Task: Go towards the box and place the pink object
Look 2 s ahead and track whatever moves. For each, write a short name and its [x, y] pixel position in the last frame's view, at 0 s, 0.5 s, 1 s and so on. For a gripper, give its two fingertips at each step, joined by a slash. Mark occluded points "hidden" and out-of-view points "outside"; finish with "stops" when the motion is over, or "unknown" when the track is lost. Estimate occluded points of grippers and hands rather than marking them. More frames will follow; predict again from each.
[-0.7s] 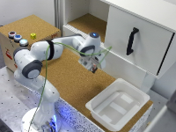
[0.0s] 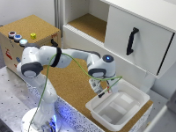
pink cube: [110, 90] [114, 102] [113, 108] [112, 108] [111, 107]
gripper: [111, 88]/[109, 85] [115, 101]/[114, 97] [115, 106]/[115, 102] [118, 105]/[117, 97] [117, 100]/[116, 91]

